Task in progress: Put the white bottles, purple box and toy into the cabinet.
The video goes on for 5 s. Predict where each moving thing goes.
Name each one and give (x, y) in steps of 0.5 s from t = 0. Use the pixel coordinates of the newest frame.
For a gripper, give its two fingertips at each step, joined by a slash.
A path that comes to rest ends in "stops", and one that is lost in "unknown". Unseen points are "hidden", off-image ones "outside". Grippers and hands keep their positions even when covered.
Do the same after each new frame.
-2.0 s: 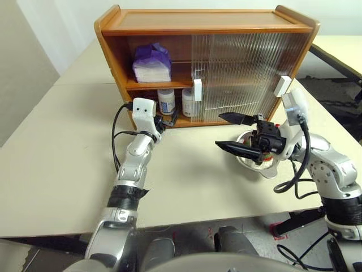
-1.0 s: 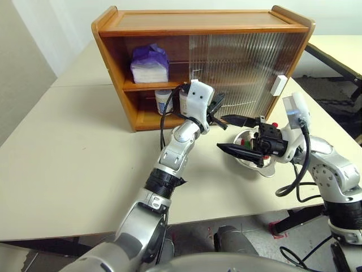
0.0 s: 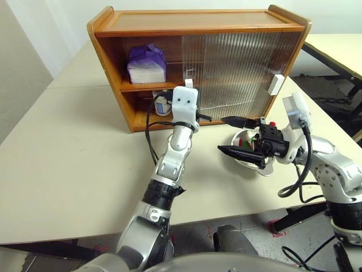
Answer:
ribbed glass sliding door with white handle: (227, 76) (209, 77) (187, 79) (178, 79) (170, 79) (168, 79) (165, 79) stops
cracked ribbed glass sliding door with white handle: (243, 75) (245, 76) (248, 77) (251, 77) (252, 78) (251, 77) (248, 76) (247, 75) (246, 75) (233, 76) (218, 77)
white plush toy with green hat and sweater: (256, 146) (257, 147) (261, 149) (263, 150) (264, 151) (263, 150) (261, 148) stops
steel bowl with two handles: (253, 150) (255, 150) (258, 152) (260, 153) (261, 154) (260, 153) (257, 151) stops
left gripper: (195, 88)/(197, 88) (176, 90)/(179, 90) (159, 91)/(164, 92) (170, 88)/(181, 93) (180, 83)/(201, 96) (179, 104)/(195, 122) (175, 118)/(187, 143) stops
right gripper: (217, 147)/(221, 119) (217, 146)/(219, 119) (216, 146)/(218, 119) (215, 145)/(216, 118) (214, 143)/(216, 117) (224, 132)/(231, 110) (248, 110)/(257, 100) (281, 91)/(283, 89) (290, 86)/(292, 84) (277, 83)/(278, 81) (262, 85)/(263, 83)

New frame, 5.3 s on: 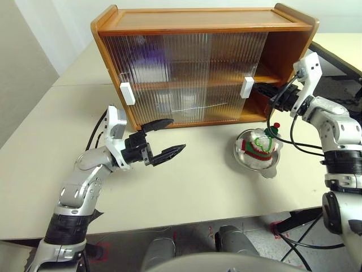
ribbed glass sliding door with white handle: (163, 79) (166, 79) (168, 79) (167, 79) (167, 79) (169, 78) (167, 79) (160, 80) (149, 81) stops
cracked ribbed glass sliding door with white handle: (209, 77) (202, 77) (201, 78) (200, 78) (189, 78) (181, 78) (176, 78) (169, 79) (159, 80) stops
white plush toy with green hat and sweater: (260, 147) (262, 148) (263, 149) (263, 149) (263, 148) (264, 149) (263, 148) (257, 146) (250, 143) stops
steel bowl with two handles: (257, 151) (259, 151) (260, 152) (260, 152) (259, 152) (261, 152) (260, 152) (254, 149) (248, 147) stops
left gripper: (174, 120)/(186, 145) (173, 121)/(186, 145) (174, 120)/(186, 145) (175, 120)/(187, 144) (175, 120)/(188, 145) (175, 120)/(188, 145) (178, 119)/(190, 144) (183, 119)/(194, 144) stops
right gripper: (253, 87)/(254, 84) (238, 89)/(239, 87) (237, 92)/(238, 89) (245, 90)/(246, 88) (236, 89)/(237, 87) (228, 88)/(229, 86) (246, 88)/(247, 85) (271, 109)/(280, 99) (272, 135)/(286, 121) (261, 145)/(275, 132) (253, 151)/(266, 138)

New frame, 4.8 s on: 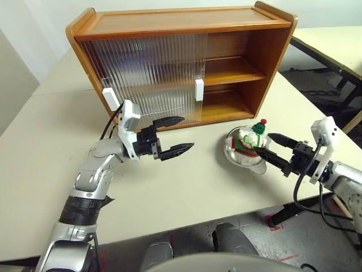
ribbed glass sliding door with white handle: (146, 81) (147, 81) (148, 81) (149, 81) (150, 80) (149, 80) (151, 80) (161, 80) stops
cracked ribbed glass sliding door with white handle: (157, 80) (158, 80) (159, 80) (161, 80) (161, 80) (160, 80) (162, 80) (170, 79) stops
white plush toy with green hat and sweater: (249, 143) (250, 143) (250, 144) (250, 144) (250, 139) (254, 114) (255, 89) (252, 73) (247, 68) (243, 63) (246, 55)
steel bowl with two handles: (246, 147) (247, 147) (248, 148) (249, 149) (249, 149) (249, 149) (251, 149) (257, 151) stops
left gripper: (185, 118)/(195, 143) (184, 118)/(194, 143) (184, 118)/(194, 144) (184, 119)/(194, 145) (185, 120)/(195, 146) (186, 120)/(196, 145) (185, 121)/(196, 146) (184, 123)/(195, 148) (184, 124)/(196, 149) stops
right gripper: (253, 147)/(267, 134) (252, 157)/(265, 143) (249, 153)/(260, 142) (248, 149)/(256, 141) (249, 140)/(254, 134) (253, 114)/(259, 109) (254, 90)/(259, 85) (251, 73)/(256, 69) (245, 69)/(250, 65) (243, 64)/(248, 60) (246, 54)/(251, 50)

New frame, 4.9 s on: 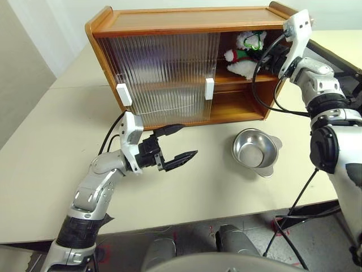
ribbed glass sliding door with white handle: (159, 80) (160, 79) (159, 79) (160, 79) (162, 79) (150, 82) (141, 82) (141, 82) (139, 84) (144, 83) (149, 83)
cracked ribbed glass sliding door with white handle: (169, 79) (170, 78) (170, 78) (170, 78) (171, 79) (160, 80) (152, 81) (153, 80) (150, 83) (155, 82) (161, 82)
white plush toy with green hat and sweater: (247, 55) (243, 57) (240, 56) (238, 59) (239, 60) (227, 61) (220, 60) (221, 60) (218, 62) (223, 62) (230, 62)
steel bowl with two handles: (256, 150) (257, 150) (256, 150) (257, 150) (257, 150) (248, 147) (243, 147) (244, 148) (241, 148) (244, 150) (249, 152)
left gripper: (186, 125)/(198, 151) (184, 128)/(196, 152) (184, 129)/(196, 153) (185, 129)/(198, 154) (186, 130)/(198, 155) (187, 128)/(197, 154) (187, 128)/(197, 154) (186, 132)/(195, 158) (184, 134)/(194, 159) (184, 134)/(193, 159) (187, 133)/(197, 159)
right gripper: (247, 53)/(252, 49) (243, 57)/(248, 53) (233, 63)/(255, 50) (237, 70)/(257, 56) (252, 85)/(265, 67) (271, 113)/(290, 103) (279, 141)/(290, 139) (277, 174)/(278, 162) (273, 174)/(281, 163) (274, 174)/(282, 167) (269, 154)/(275, 147)

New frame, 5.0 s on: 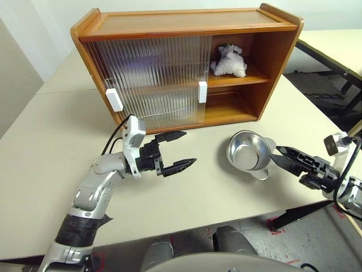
ribbed glass sliding door with white handle: (149, 83) (152, 83) (151, 83) (152, 83) (152, 83) (152, 83) (152, 83) (154, 82) stops
steel bowl with two handles: (249, 152) (251, 152) (251, 152) (252, 152) (250, 146) (249, 139) (245, 126) (246, 114) (244, 109) (240, 108) (237, 106)
right gripper: (269, 154)/(275, 147) (269, 169)/(273, 159) (265, 178)/(264, 164) (264, 180)/(262, 163) (266, 168)/(264, 155) (268, 154)/(267, 147) (266, 135)/(265, 133) (261, 116)/(261, 113) (254, 106)/(255, 103) (245, 100)/(247, 97) (247, 103)/(248, 100)

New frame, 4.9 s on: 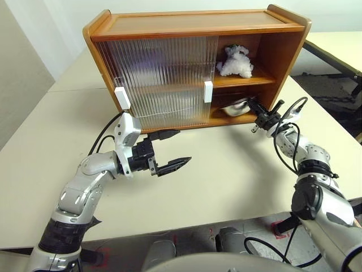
cracked ribbed glass sliding door with white handle: (167, 82) (167, 82) (168, 82) (168, 82) (169, 82) (168, 82) (167, 82) (165, 82) (167, 82) (168, 82) (181, 81)
steel bowl with two handles: (238, 107) (235, 103) (232, 99) (233, 99) (234, 99) (233, 99) (231, 99) (230, 99) (232, 99) stops
right gripper: (248, 101)/(249, 99) (244, 110)/(246, 108) (240, 108)/(241, 105) (239, 109)/(242, 105) (246, 112)/(248, 101) (245, 121)/(245, 110) (225, 115)/(226, 107) (205, 109)/(206, 105) (190, 102)/(192, 100) (194, 97)/(196, 95) (208, 91)/(211, 89)

